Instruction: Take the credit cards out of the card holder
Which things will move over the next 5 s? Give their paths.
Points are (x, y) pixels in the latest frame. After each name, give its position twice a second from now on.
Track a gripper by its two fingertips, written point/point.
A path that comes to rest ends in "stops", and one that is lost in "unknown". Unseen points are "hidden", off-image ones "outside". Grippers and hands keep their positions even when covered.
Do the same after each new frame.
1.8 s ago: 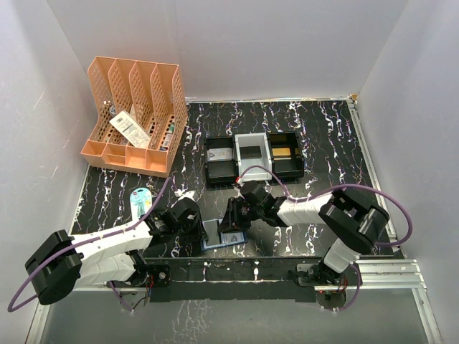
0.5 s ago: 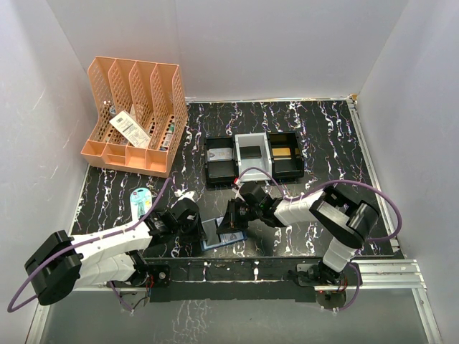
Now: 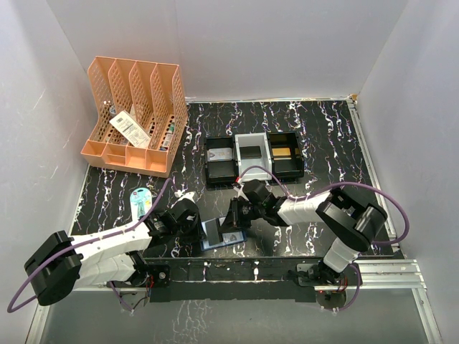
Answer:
black credit card: (214, 231) (216, 233) (219, 234) (217, 233) (219, 229) (223, 231) (223, 231) (225, 229) stops
robot's left gripper: (205, 238)/(207, 238) (207, 226)/(215, 226) (206, 236)/(212, 235) (206, 236)/(209, 236) (202, 233)/(208, 232) (213, 229)/(218, 229) (213, 231)/(215, 231) (207, 232)/(209, 231) (217, 224)/(222, 224) (217, 232)/(220, 232) (216, 232)/(218, 232)

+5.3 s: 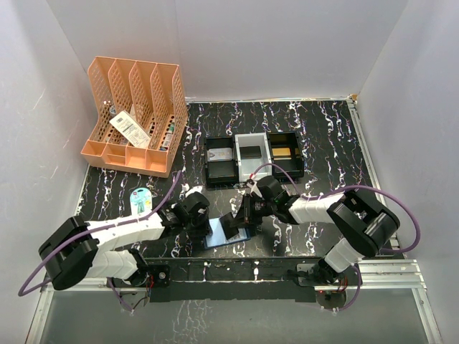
black credit card: (229, 226) (229, 226) (228, 227) (228, 227) (228, 227) (227, 227) (231, 205) (245, 176) (260, 159) (272, 148) hidden
robot's left gripper: (209, 232)/(211, 231) (222, 221)/(226, 220) (220, 231)/(222, 231) (217, 232)/(219, 232) (218, 232)/(219, 232) (217, 232)/(218, 232) (213, 232)/(214, 231) (201, 224)/(219, 222) (177, 200)/(203, 199) (146, 189)/(171, 184) (146, 188)/(171, 183)
robot's right gripper: (230, 226)/(231, 226) (229, 227)/(231, 227) (228, 227)/(232, 228) (226, 229)/(228, 229) (224, 232)/(225, 232) (224, 229)/(226, 229) (226, 208)/(227, 208) (240, 175)/(241, 174) (261, 158)/(262, 157) (266, 157)/(267, 156) (256, 153)/(256, 152)

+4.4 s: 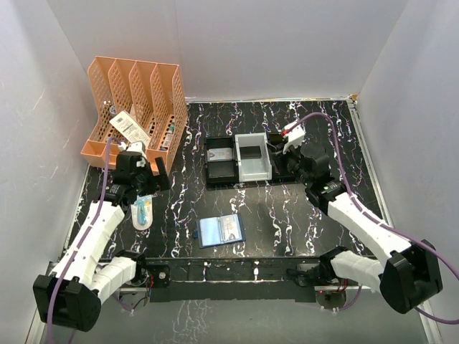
black credit card: (272, 148) hidden hidden hidden hidden hidden hidden (247, 153) stops
robot's left gripper: (146, 188)/(171, 182) (146, 187)/(171, 182) (145, 189)/(170, 185) (144, 188)/(170, 184) (146, 189)/(171, 185) (148, 189)/(173, 186) (170, 188)/(189, 185) (205, 216)/(215, 213) (216, 227)/(222, 225) stops
robot's right gripper: (269, 155)/(271, 154) (257, 157)/(257, 155) (252, 152)/(253, 151) (248, 147)/(249, 146) (247, 154)/(248, 145) (244, 155)/(247, 141) (238, 146)/(258, 133) (242, 195)/(250, 196) (233, 220)/(237, 221) (234, 224)/(237, 224) (233, 224)/(236, 224)

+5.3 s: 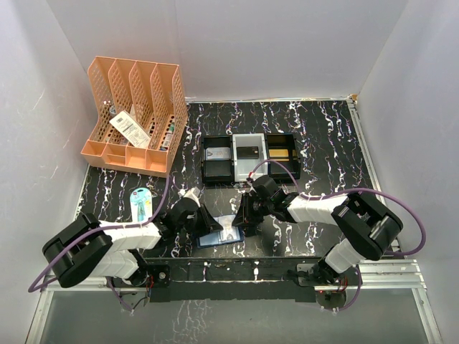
silver credit card: (227, 229) (224, 229) (221, 229) (220, 228) (219, 228) (212, 226) (203, 220) (202, 209) (210, 211) stops
robot's left gripper: (221, 228)/(222, 228) (219, 226)/(219, 226) (215, 228)/(215, 227) (214, 228)/(215, 227) (218, 227)/(220, 226) (209, 225)/(209, 225) (203, 223)/(203, 223) (202, 212)/(202, 212) (209, 211)/(209, 211) stops
robot's right gripper: (232, 224)/(235, 225) (232, 224)/(235, 225) (231, 224)/(234, 224) (223, 228)/(228, 228) (222, 228)/(226, 229) (221, 227)/(226, 228) (218, 218)/(228, 218) (218, 211)/(227, 213) (216, 209)/(220, 210) (215, 209)/(216, 210) (215, 210)/(215, 210)

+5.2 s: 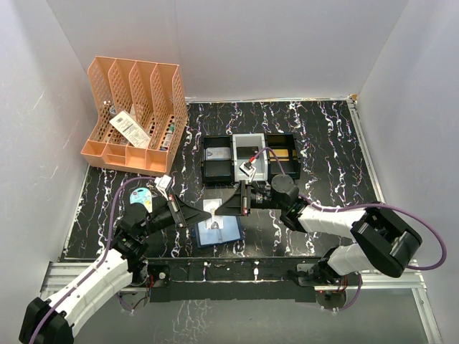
silver credit card: (213, 214) (214, 214) (214, 214) (215, 210) (223, 196) (238, 176) hidden hidden hidden hidden hidden
robot's left gripper: (211, 214)/(211, 214) (211, 218)/(211, 217) (211, 218)/(211, 218) (211, 217)/(211, 217) (184, 206)/(201, 201) (150, 189)/(175, 183) (130, 189)/(156, 179) stops
robot's right gripper: (215, 211)/(215, 211) (216, 211)/(216, 211) (215, 212)/(216, 213) (212, 213)/(213, 213) (226, 193)/(226, 193) (238, 176)/(239, 175) (227, 165)/(228, 164) (220, 151)/(221, 149) (216, 148)/(217, 147) (219, 149)/(219, 148) (217, 153)/(220, 147)

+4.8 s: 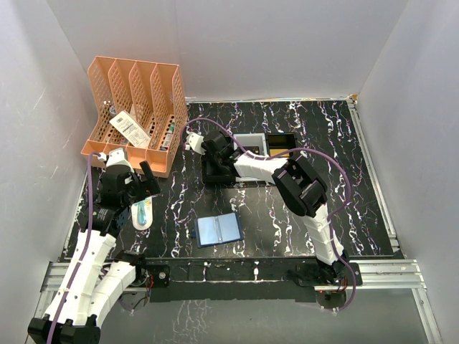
robot's left gripper: (130, 189)/(156, 180) (132, 190)/(158, 181) (134, 190)/(159, 181) (142, 189)/(167, 182) (186, 208)/(201, 202) (200, 229)/(217, 226) (203, 235)/(211, 233) (206, 236)/(212, 235) (205, 237)/(210, 235) stops
robot's right gripper: (218, 151)/(219, 148) (217, 157)/(220, 148) (212, 161)/(219, 147) (214, 153)/(235, 144) (231, 217)/(244, 218) (228, 220)/(237, 221) (232, 226)/(236, 227) (225, 227)/(229, 228) (229, 223)/(237, 224) (232, 225)/(239, 225) (231, 221)/(241, 221)

